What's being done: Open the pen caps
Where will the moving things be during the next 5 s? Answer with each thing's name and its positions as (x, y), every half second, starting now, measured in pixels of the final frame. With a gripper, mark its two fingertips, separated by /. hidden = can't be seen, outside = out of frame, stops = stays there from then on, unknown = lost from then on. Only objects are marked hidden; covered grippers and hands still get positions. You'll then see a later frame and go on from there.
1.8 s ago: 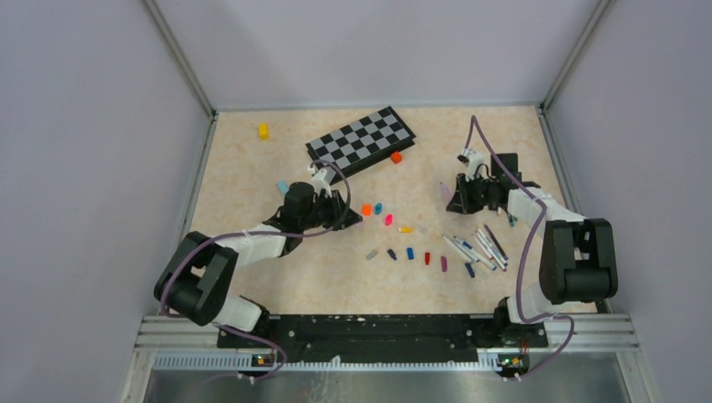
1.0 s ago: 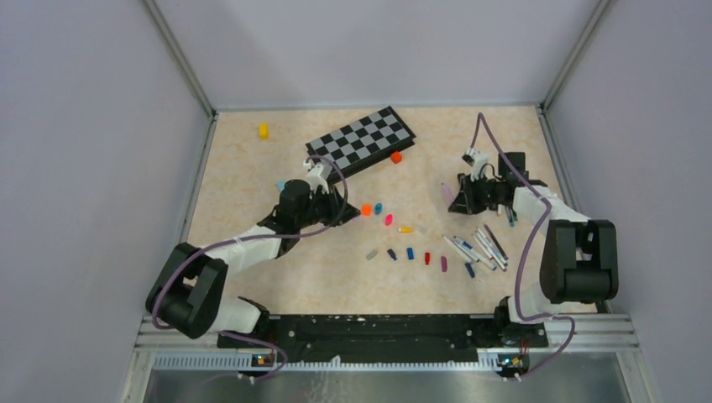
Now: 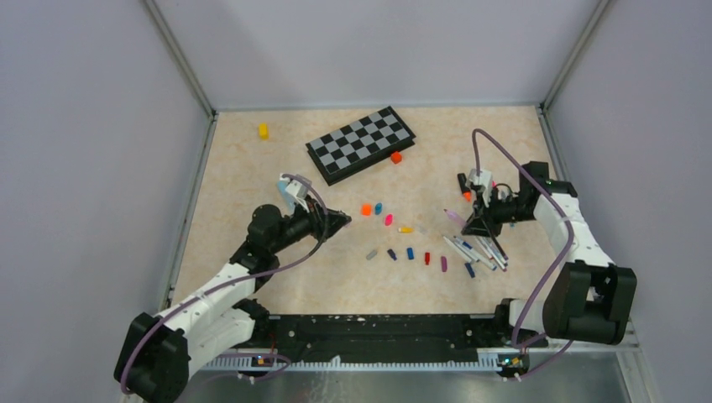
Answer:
lilac highlighter cap: (346, 222) (353, 225) (345, 245) stops
lilac highlighter body: (456, 218) (434, 237) (414, 236) (413, 229) (415, 227) (416, 225) (418, 223) (420, 222) (427, 208) (433, 199) (428, 189)
robot's left gripper: (347, 215)/(350, 217) (355, 219)/(357, 221) (347, 239)/(350, 239) (351, 239)/(354, 238) (353, 242)/(357, 242) (352, 242)/(355, 242) (347, 241)/(354, 241) (339, 236)/(350, 235) (318, 214)/(344, 216) (314, 217)/(341, 218) (326, 234)/(348, 236)
robot's right gripper: (462, 230)/(463, 228) (440, 246)/(440, 243) (420, 244)/(420, 242) (421, 239)/(421, 237) (422, 236)/(423, 234) (424, 234)/(424, 232) (426, 232)/(426, 230) (428, 230)/(428, 229) (432, 219)/(433, 218) (438, 211)/(440, 210) (431, 201)/(432, 201)

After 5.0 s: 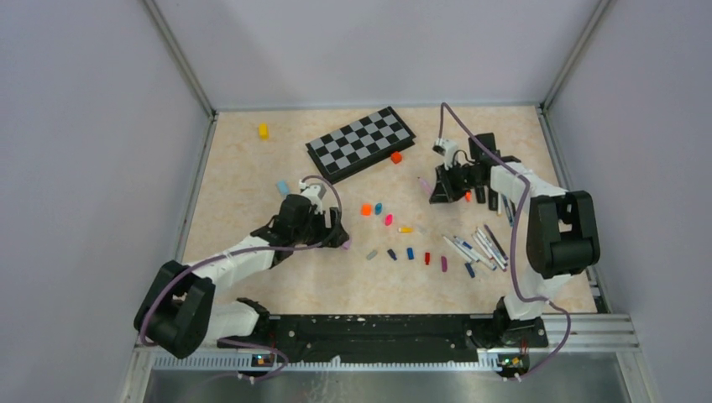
lilac highlighter cap: (346, 240) (344, 240) (342, 239) hidden (319, 232) (319, 232) (319, 232) (319, 232) (319, 232) (319, 232) hidden
lilac highlighter body: (427, 188) (402, 185) (380, 183) (370, 183) (373, 182) (373, 181) (373, 181) (373, 181) (373, 181) (373, 181) hidden
light blue highlighter cap: (283, 187) (283, 187) (283, 187) (283, 187) (283, 187) hidden hidden hidden hidden (376, 178) (386, 175)
light blue highlighter body: (289, 199) (289, 199) (289, 199) (289, 199) (289, 199) hidden (289, 199) (289, 199) (319, 199) (358, 198) (387, 193)
robot's left gripper: (326, 236)/(348, 237) (338, 238)/(356, 241) (336, 234)/(339, 234) (319, 230)/(323, 230) (313, 229)/(331, 229) (286, 210)/(312, 203) (282, 201)/(300, 194) (285, 199)/(292, 197) (289, 195)/(295, 192) (346, 197)/(350, 196) (395, 197)/(399, 196)
robot's right gripper: (430, 200)/(431, 200) (411, 198)/(412, 197) (386, 193)/(387, 191) (376, 191)/(378, 187) (376, 190)/(381, 180) (410, 196)/(416, 183) (419, 210)/(425, 199) (422, 206)/(427, 195) (422, 209)/(427, 198) (417, 215)/(418, 202) (410, 216)/(413, 202)

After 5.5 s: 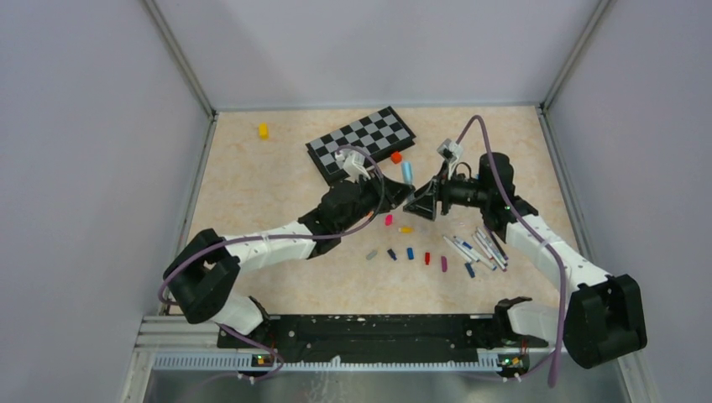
light blue highlighter cap: (406, 168) (402, 170) (421, 175) (425, 188) (424, 193) (422, 198) (416, 205) (410, 209) (404, 203) (361, 154) (334, 187)
light blue highlighter body: (408, 185) (407, 185) (429, 190) (432, 202) (431, 208) (430, 212) (425, 218) (419, 223) (420, 220) (422, 205) (427, 175)
robot's left gripper: (409, 188)/(413, 187) (410, 189)/(414, 188) (384, 176)/(406, 184) (389, 179)/(404, 200) (388, 186)/(400, 212) (387, 191)/(397, 219) (394, 198)/(401, 227) (413, 204)/(416, 220) (417, 208)/(418, 211) (359, 125)/(361, 130) (339, 191)/(343, 192)
robot's right gripper: (403, 207)/(411, 195) (405, 201)/(406, 200) (425, 202)/(425, 200) (428, 215)/(428, 213) (427, 221)/(428, 218) (426, 223)/(426, 221) (421, 231)/(421, 229) (417, 237)/(416, 234) (416, 235)/(416, 233) (414, 227)/(415, 225) (428, 189)/(429, 188)

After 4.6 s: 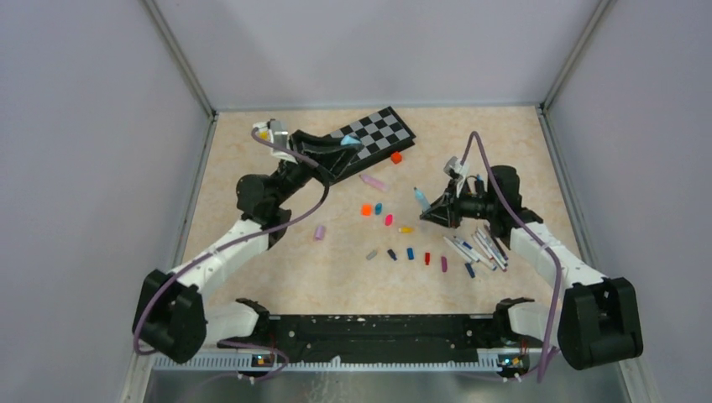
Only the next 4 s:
light blue highlighter cap: (349, 141) (333, 191) hidden (337, 232) (340, 226) stops
light blue highlighter body: (423, 201) (426, 173) (423, 173) (423, 175) (420, 177) (418, 179) stops
robot's left gripper: (359, 138)/(361, 142) (336, 204)/(339, 204) (338, 228)/(342, 228) (338, 233)/(342, 232) (340, 224)/(344, 223) (337, 222)/(345, 220) (328, 211)/(346, 210) (295, 160)/(325, 166) (284, 150)/(312, 153)
robot's right gripper: (421, 214)/(422, 212) (426, 186)/(428, 185) (422, 189)/(423, 188) (420, 190)/(423, 190) (419, 184)/(423, 184) (417, 185)/(422, 185) (421, 173)/(430, 170) (465, 166)/(494, 147) (475, 153)/(508, 141)

